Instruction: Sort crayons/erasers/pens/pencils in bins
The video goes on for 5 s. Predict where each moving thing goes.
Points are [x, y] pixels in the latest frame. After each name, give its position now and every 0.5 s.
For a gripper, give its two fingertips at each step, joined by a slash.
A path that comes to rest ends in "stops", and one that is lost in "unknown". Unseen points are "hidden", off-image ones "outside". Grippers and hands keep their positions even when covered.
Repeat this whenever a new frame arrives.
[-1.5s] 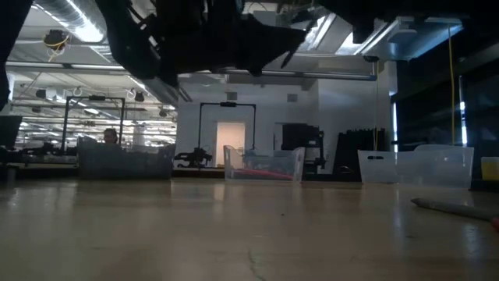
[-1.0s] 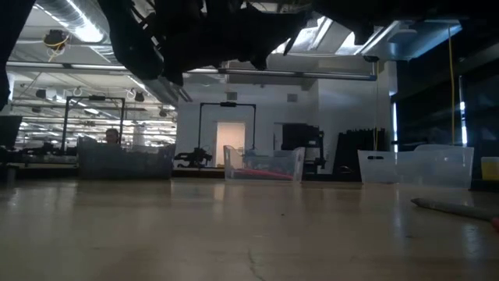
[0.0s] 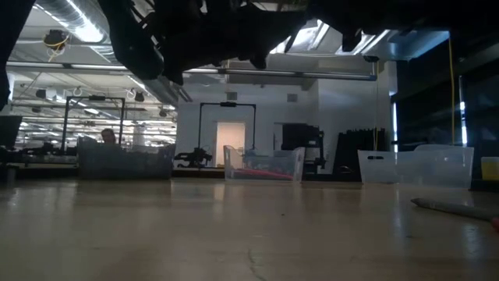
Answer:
dark pen: [299, 27] [325, 59] [352, 92] [376, 121] [398, 143] hidden hidden hidden hidden hidden hidden
robot's left gripper: [305, 18]/[305, 17] [305, 52]/[307, 46] [298, 94]/[302, 88] [318, 124]/[323, 120] [351, 149]/[356, 147] [386, 170]/[389, 177] [419, 164]/[414, 171] [445, 202]/[440, 212] [427, 216]/[423, 220] [420, 218]/[420, 219] [421, 205]/[421, 205]
robot's right gripper: [310, 2]/[309, 7] [309, 22]/[308, 24] [330, 72]/[332, 73] [384, 128]/[386, 128] [400, 146]/[404, 145] [377, 128]/[387, 126] [360, 102]/[366, 106] [352, 66]/[355, 73] [359, 49]/[359, 58] [368, 19]/[367, 30] [364, 12]/[362, 24]

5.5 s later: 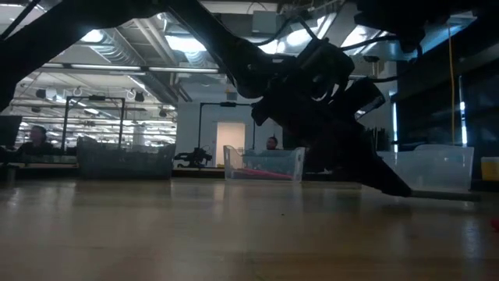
gray pen: [440, 195] [425, 165] [411, 137] [402, 114] [393, 91] [394, 87] [387, 78] [362, 53] [363, 35] [363, 21] [364, 6]
robot's left gripper: [411, 193]/[411, 194] [413, 171]/[413, 171] [388, 137]/[388, 137] [369, 104]/[369, 104] [370, 102]/[370, 102] [371, 98]/[371, 98] [369, 94]/[369, 94] [347, 56]/[347, 56] [346, 52]/[346, 52] [348, 38]/[348, 37] [350, 17]/[350, 17]
robot's right gripper: [361, 6]/[358, 19] [362, 2]/[358, 14] outside/[359, 1] outside outside/[359, 1] outside/[359, 0] outside/[356, 3] outside outside stops

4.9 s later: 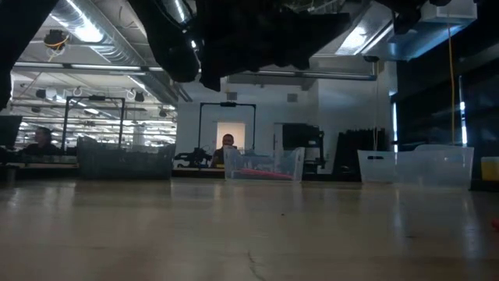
gray pen: [363, 4] [367, 14] [363, 23] [358, 6] hidden [334, 14] [354, 55] [379, 105] [398, 152] hidden hidden
robot's left gripper: [350, 20]/[350, 19] [352, 31]/[352, 31] [347, 41]/[347, 41] [347, 17]/[347, 17] [344, 8]/[344, 7] [345, 12]/[344, 9] [329, 137]/[333, 136] [328, 141]/[332, 141] [334, 138]/[336, 139] [446, 143]/[431, 143] outside
robot's right gripper: outside outside outside outside outside/[349, 1] outside [347, 71]/[349, 71] [405, 140]/[408, 139] [401, 151]/[410, 148] [362, 107]/[368, 110] [364, 88]/[368, 94]

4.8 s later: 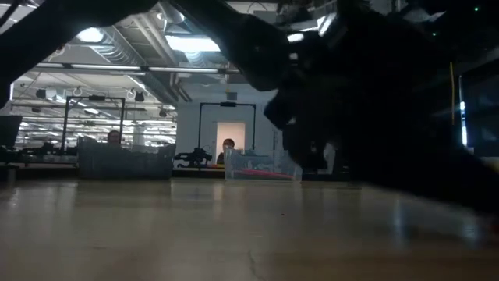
red pen: [496, 225] hidden hidden [493, 214] [477, 180] [447, 149] [415, 121] [397, 108] [399, 119] [398, 130] hidden
robot's left gripper: outside outside outside [484, 226]/[484, 226] [442, 174]/[442, 174] [415, 147]/[415, 147] [388, 114]/[388, 114] [371, 112]/[371, 112] [393, 121]/[393, 121] [378, 136]/[381, 136] [377, 136]/[384, 136]
robot's right gripper: [364, 91]/[368, 97] [364, 86]/[367, 93] [363, 79]/[365, 86] [365, 48]/[364, 56] [374, 2]/[370, 16] outside outside outside outside outside outside/[366, 0]

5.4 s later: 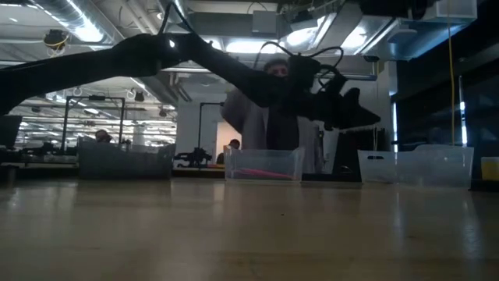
robot's left gripper: [379, 120]/[383, 118] [370, 104]/[371, 104] [299, 77]/[299, 77] [230, 62]/[230, 62] [169, 52]/[169, 52] [155, 38]/[155, 38] [137, 26]/[137, 26] [132, 43]/[132, 43] [125, 62]/[125, 62] [124, 62]/[124, 62] [115, 39]/[115, 39]
robot's right gripper: [365, 7]/[367, 11] [374, 20]/[376, 25] [365, 26]/[366, 32] [357, 49]/[357, 52] [357, 27]/[357, 27] [359, 27]/[359, 27] [376, 58]/[376, 58] [382, 66]/[382, 66] [394, 57]/[393, 57] [386, 70]/[386, 71] [403, 57]/[403, 57]

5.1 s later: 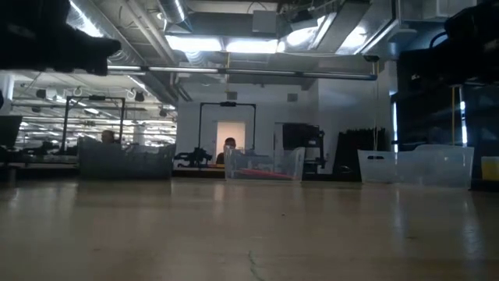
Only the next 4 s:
robot's left gripper: [118, 45]/[118, 45] [123, 58]/[123, 57] stops

